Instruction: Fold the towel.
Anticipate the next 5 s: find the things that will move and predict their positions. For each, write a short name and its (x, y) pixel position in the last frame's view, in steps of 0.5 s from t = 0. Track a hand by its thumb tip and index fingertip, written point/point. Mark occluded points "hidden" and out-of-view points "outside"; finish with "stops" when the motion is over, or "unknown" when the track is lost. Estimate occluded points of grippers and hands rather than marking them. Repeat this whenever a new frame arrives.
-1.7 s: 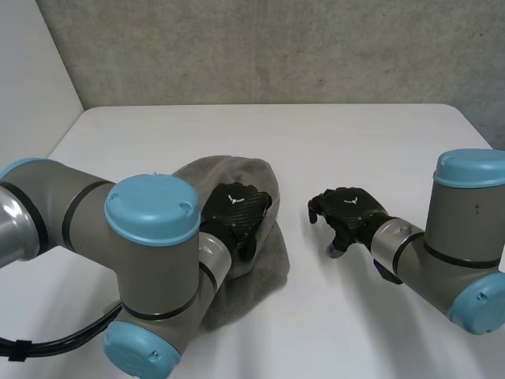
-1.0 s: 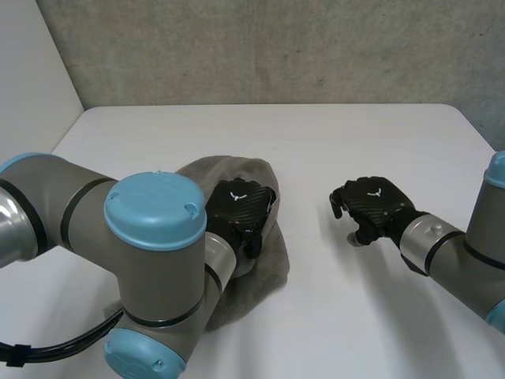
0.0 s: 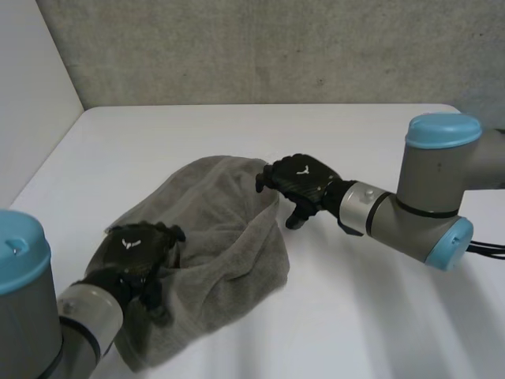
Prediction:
grey towel: (197, 254) (231, 157) (264, 59) (272, 209) (264, 205) (264, 205) (262, 205) (260, 205) (270, 188) (296, 189) (292, 162)
left hand: (163, 320)/(182, 241) (137, 170)/(150, 122) (110, 20)/(118, 4) (146, 220)/(155, 193) (116, 206)/(123, 182) (113, 210)/(119, 186) (115, 213)/(121, 189) (116, 215)/(122, 191) (99, 191)/(107, 161) (97, 167)/(107, 133) (123, 124)/(132, 100)
right hand: (291, 225)/(260, 189) (313, 133)/(292, 103) (335, 41)/(325, 16) (317, 261)/(286, 231) (371, 233)/(348, 196) (398, 245)/(371, 205) (398, 242)/(375, 210) (394, 232)/(375, 209) (413, 168)/(395, 145) (430, 106)/(409, 78) (416, 99)/(397, 74)

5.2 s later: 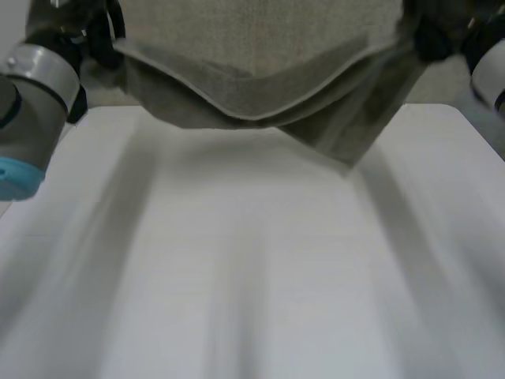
grey towel: (276, 95) (241, 189) (241, 189) (242, 189) (247, 174) (253, 148) (259, 122) (266, 150) (273, 192) (279, 230) (279, 225)
left hand: (112, 63)/(120, 38) (137, 227)/(149, 201) (140, 220)/(159, 177) (138, 210)/(152, 179) (139, 181)/(150, 157) (141, 141)/(151, 118) (143, 101)/(152, 79) (138, 132)/(149, 108) (131, 180)/(145, 155) (127, 220)/(144, 193) (141, 214)/(158, 174)
right hand: (426, 55)/(409, 28) (385, 231)/(361, 205) (384, 235)/(360, 209) (397, 216)/(374, 190) (406, 185)/(384, 159) (413, 149)/(392, 121) (419, 112)/(399, 83) (429, 139)/(407, 110) (439, 182)/(415, 154) (444, 218)/(420, 193) (429, 223)/(407, 194)

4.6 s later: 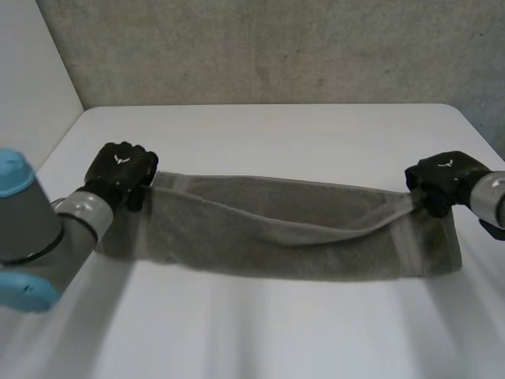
grey towel: (278, 229) (279, 224) (281, 218) (287, 215) (311, 218) (335, 220) (298, 225) (294, 225) (292, 225) stops
left hand: (134, 208)/(149, 182) (143, 215)/(160, 172) (152, 221)/(171, 162) (159, 226)/(180, 152) (159, 221)/(178, 144) (159, 217)/(176, 137) (161, 212)/(177, 131) (236, 222)/(273, 145) (272, 256)/(312, 184) (253, 251)/(281, 182) (222, 235)/(238, 167)
right hand: (433, 212)/(413, 188) (428, 226)/(406, 195) (422, 240)/(399, 203) (420, 242)/(397, 201) (434, 199)/(413, 165) (447, 156)/(429, 130) (272, 245)/(234, 205) (345, 239)/(312, 178) (370, 257)/(335, 194) (372, 262)/(342, 210) (373, 263)/(350, 222)

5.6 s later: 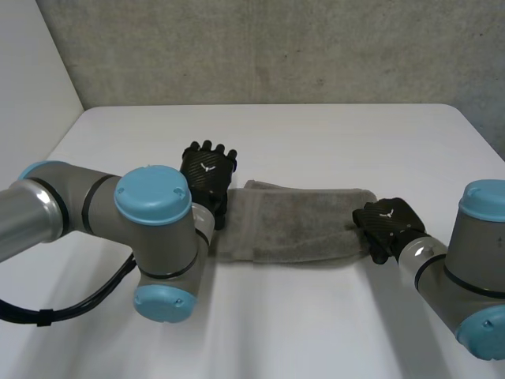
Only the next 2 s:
grey towel: (292, 224) (286, 217) (260, 231) stops
left hand: (219, 227)/(234, 154) (195, 193)/(204, 107) (185, 189)/(190, 101) (212, 234)/(222, 157) (227, 261)/(241, 191)
right hand: (378, 260)/(358, 223) (304, 205)/(276, 172) (267, 242)/(215, 199) (290, 250)/(254, 200) (305, 256)/(277, 201)

